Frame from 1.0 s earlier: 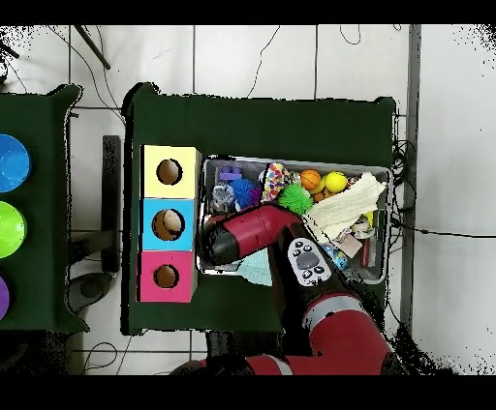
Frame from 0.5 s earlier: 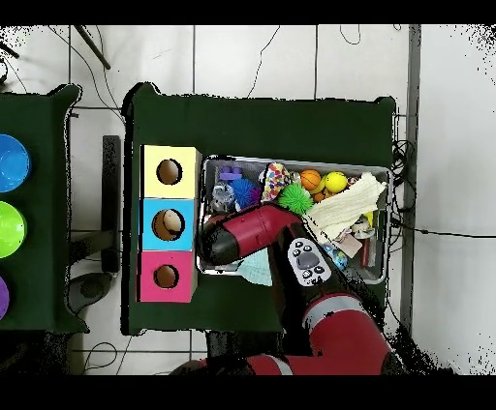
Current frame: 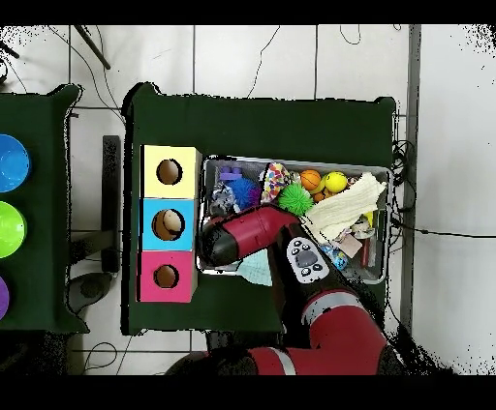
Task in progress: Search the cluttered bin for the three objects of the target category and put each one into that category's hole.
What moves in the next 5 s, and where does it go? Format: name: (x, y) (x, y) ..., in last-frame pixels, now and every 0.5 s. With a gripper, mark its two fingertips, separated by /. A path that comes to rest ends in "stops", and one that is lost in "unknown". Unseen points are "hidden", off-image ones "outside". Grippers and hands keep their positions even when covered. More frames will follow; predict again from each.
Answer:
clear plastic bottle: (222, 197) (223, 196) (230, 190) (234, 183) (238, 182) (237, 182) (237, 182) (237, 182) (237, 182) (237, 182) hidden
gripper: (218, 218)/(232, 219) (218, 216)/(232, 217) (219, 207)/(233, 208) (218, 202)/(232, 205) (218, 203)/(232, 206) (214, 201)/(228, 204) (208, 201)/(223, 204) (206, 206)/(222, 209) (207, 204)/(223, 206) (206, 194)/(222, 197) (211, 179)/(227, 182)

